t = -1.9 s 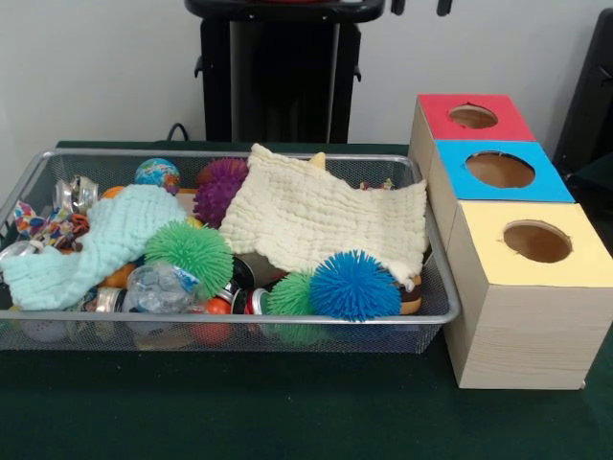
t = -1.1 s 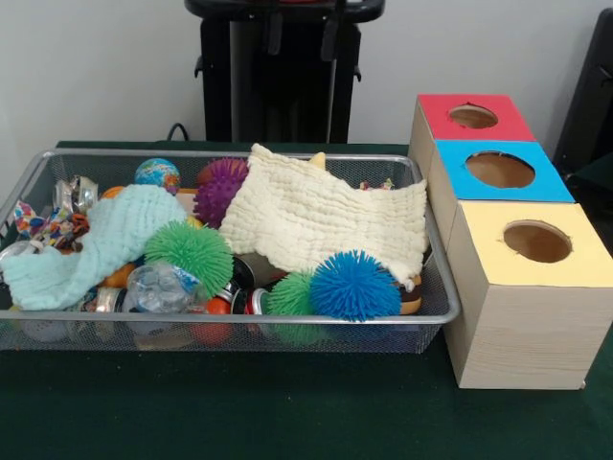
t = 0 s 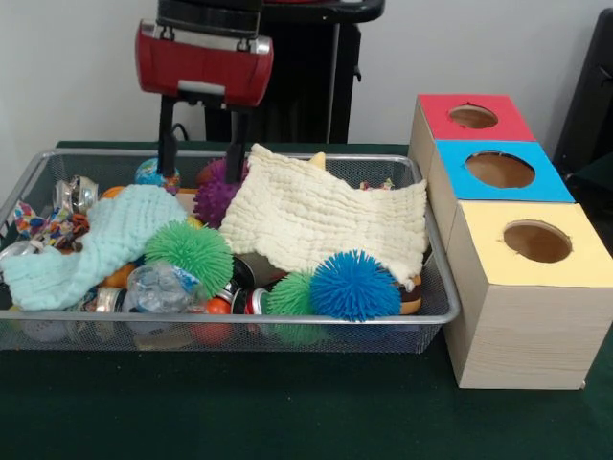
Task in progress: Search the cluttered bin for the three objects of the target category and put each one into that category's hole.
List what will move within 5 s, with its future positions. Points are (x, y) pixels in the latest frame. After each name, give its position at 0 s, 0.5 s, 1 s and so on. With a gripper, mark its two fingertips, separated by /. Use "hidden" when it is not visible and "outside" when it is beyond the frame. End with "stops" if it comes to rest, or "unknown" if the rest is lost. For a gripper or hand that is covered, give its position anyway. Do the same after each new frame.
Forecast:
gripper: (216, 181)/(167, 176) (198, 237)/(147, 234) (189, 281)/(137, 279) (188, 296)/(139, 294) (197, 294)/(148, 293) (202, 290)/(154, 289) (199, 289)/(152, 289) (187, 287)/(140, 286) (180, 281)/(135, 280) (187, 278)/(143, 278) (200, 274)/(158, 275)

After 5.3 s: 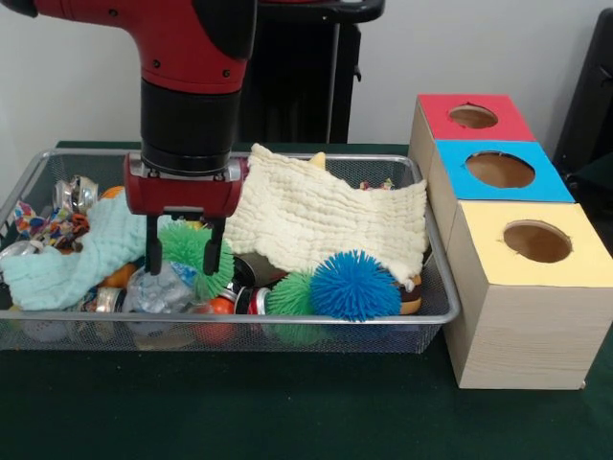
gripper: (197, 275)/(155, 275) (188, 278)/(147, 279) (186, 285)/(145, 286) (181, 290)/(140, 291) (178, 290)/(137, 291) (177, 290)/(135, 291) (177, 288)/(136, 289) (176, 286)/(135, 287) (173, 285)/(133, 286) (188, 296)/(147, 297) (214, 300)/(175, 302)

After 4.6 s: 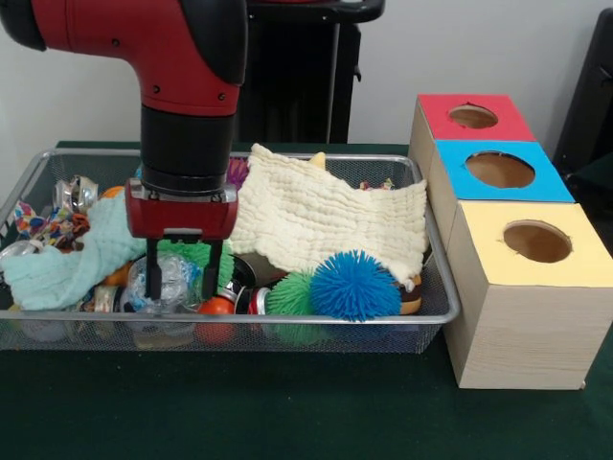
crushed clear plastic bottle: (164, 284) (169, 284) (170, 284) (169, 284) (166, 283) (160, 283) (147, 283) (127, 285) (121, 286) stops
gripper: (197, 299)/(156, 301) (215, 300)/(176, 302) (214, 298)/(175, 300) (213, 297)/(175, 299) (210, 297)/(172, 299) (203, 297)/(165, 299) (191, 296)/(153, 298) (166, 294)/(126, 294) (145, 287)/(106, 287) stops

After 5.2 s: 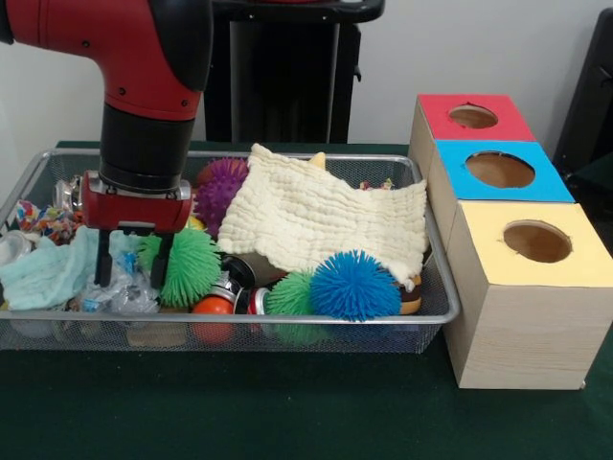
crushed clear plastic bottle: (120, 286) (119, 287) (117, 288) (115, 290) (110, 292) (106, 292) (105, 290) (101, 279) (99, 268) (103, 260) (107, 248)
gripper: (143, 287)/(103, 287) (142, 290)/(103, 290) (142, 293)/(102, 293) (138, 296)/(98, 297) (130, 300)/(98, 300) (128, 302)/(96, 303) (127, 298)/(96, 299) (122, 264)/(95, 264) (108, 239)/(108, 239) (116, 233)/(116, 233) (118, 226)/(118, 226)

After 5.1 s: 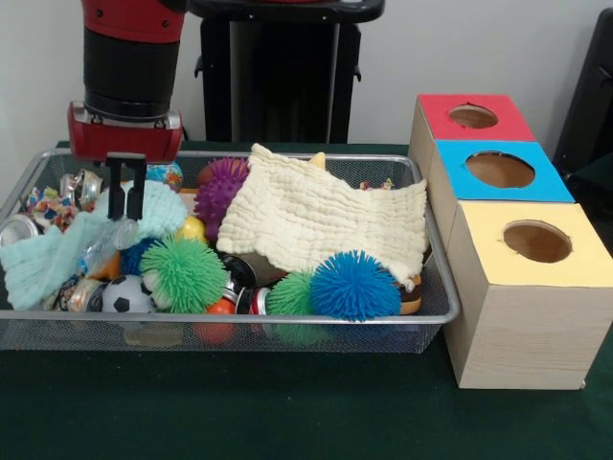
crushed clear plastic bottle: (107, 245) (117, 211) (131, 163) (157, 121) (233, 92) (317, 87) (358, 89) (380, 90) (409, 90) (433, 89) (450, 88)
gripper: (120, 217)/(120, 217) (136, 175)/(136, 175) (146, 129)/(146, 129) (186, 81)/(186, 81) (268, 57)/(268, 57) (342, 56)/(342, 56) (376, 60)/(376, 60) (397, 63)/(397, 63) (431, 63)/(431, 63) (451, 63)/(451, 63) (464, 61)/(464, 61)

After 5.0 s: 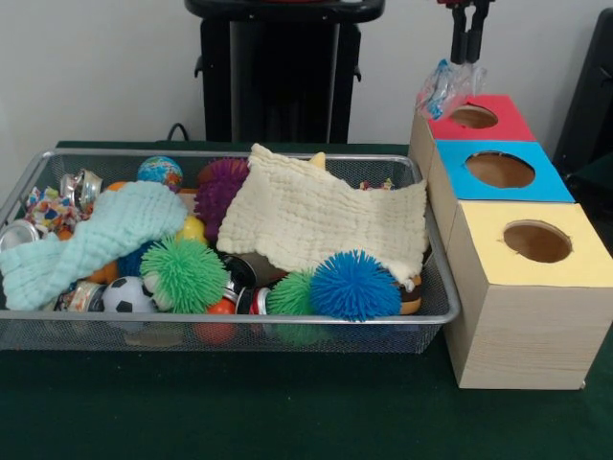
crushed clear plastic bottle: (450, 88) (464, 85) (496, 111) (494, 126) stops
gripper: (462, 62)/(462, 62) (475, 61)/(475, 61) (486, 78)/(486, 78) (491, 94)/(491, 94) (494, 92)/(494, 92) (476, 92)/(476, 92) (469, 90)/(469, 90) (466, 88)/(466, 88) (468, 89)/(468, 89) (464, 88)/(464, 88) (462, 86)/(462, 86)

